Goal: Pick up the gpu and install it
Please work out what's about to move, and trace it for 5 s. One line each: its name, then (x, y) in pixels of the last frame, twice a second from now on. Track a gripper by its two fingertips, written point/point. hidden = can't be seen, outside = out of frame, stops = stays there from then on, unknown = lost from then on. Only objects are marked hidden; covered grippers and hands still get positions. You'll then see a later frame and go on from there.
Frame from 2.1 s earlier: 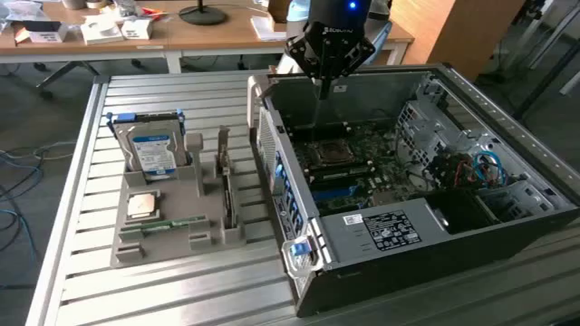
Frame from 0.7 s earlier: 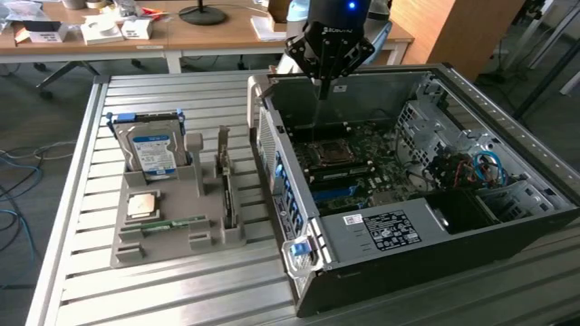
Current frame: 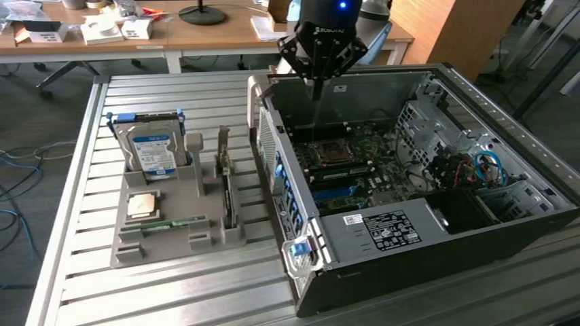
gripper: (309, 97)/(309, 97) (302, 98)/(301, 98) (294, 98)/(294, 98) (286, 99)/(286, 99) (278, 100)/(278, 100) (269, 100)/(269, 100) (261, 101)/(261, 101) (253, 102)/(253, 102) (244, 103)/(244, 103) (235, 104)/(235, 104) (226, 105)/(226, 105)

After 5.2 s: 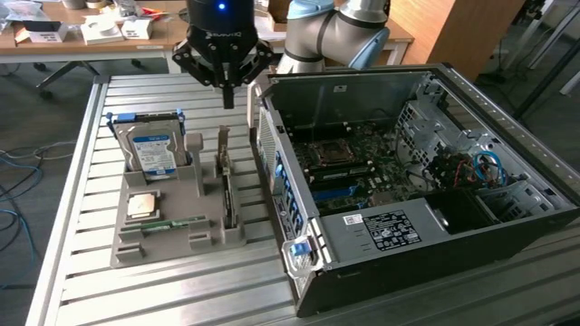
gripper: (224, 105)/(223, 105) (220, 105)/(220, 105) (220, 105)/(220, 105) (220, 105)/(220, 105) (220, 105)/(220, 106) (220, 108)/(220, 108) (220, 112)/(219, 112) (219, 117)/(219, 117) (218, 122)/(218, 122) stops

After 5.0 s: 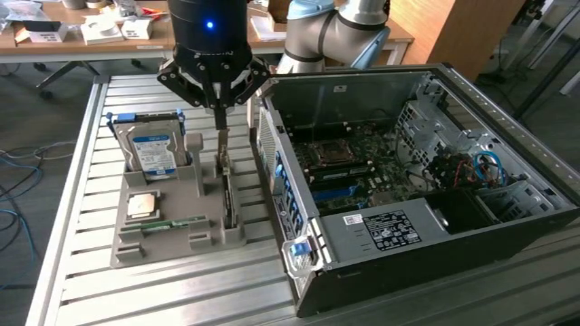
gripper: (217, 125)/(217, 125) (214, 126)/(214, 126) (214, 126)/(214, 126) (214, 126)/(214, 126) (214, 126)/(213, 126) (221, 125)/(206, 126) (226, 125)/(202, 126) (226, 125)/(202, 126) (226, 127)/(202, 129) (226, 132)/(203, 133) (226, 136)/(203, 137)

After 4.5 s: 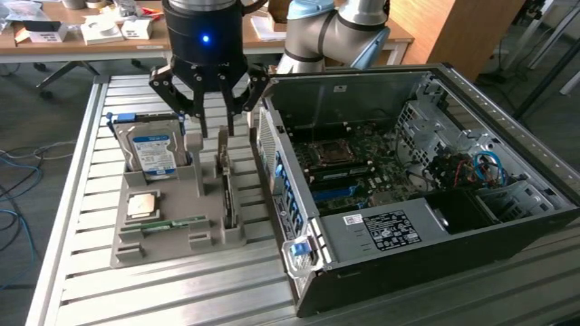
gripper: (226, 132)/(203, 133) (226, 136)/(203, 137) (226, 140)/(203, 141) (227, 144)/(204, 145) (227, 148)/(204, 150) (227, 152)/(205, 154) (227, 156)/(205, 158) (227, 159)/(206, 161) (228, 162)/(206, 164) stops

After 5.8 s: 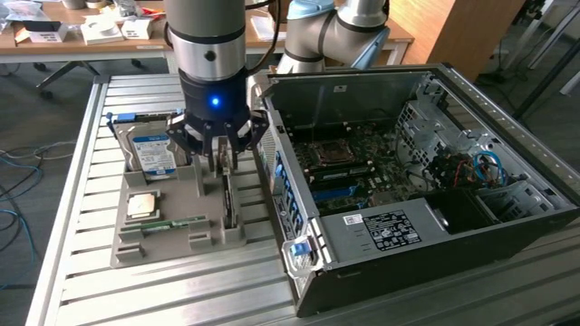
gripper: (230, 166)/(210, 167) (231, 169)/(210, 171) (231, 172)/(210, 174) (231, 173)/(210, 175) (232, 173)/(212, 175) (232, 174)/(212, 175) (232, 177)/(212, 179) stops

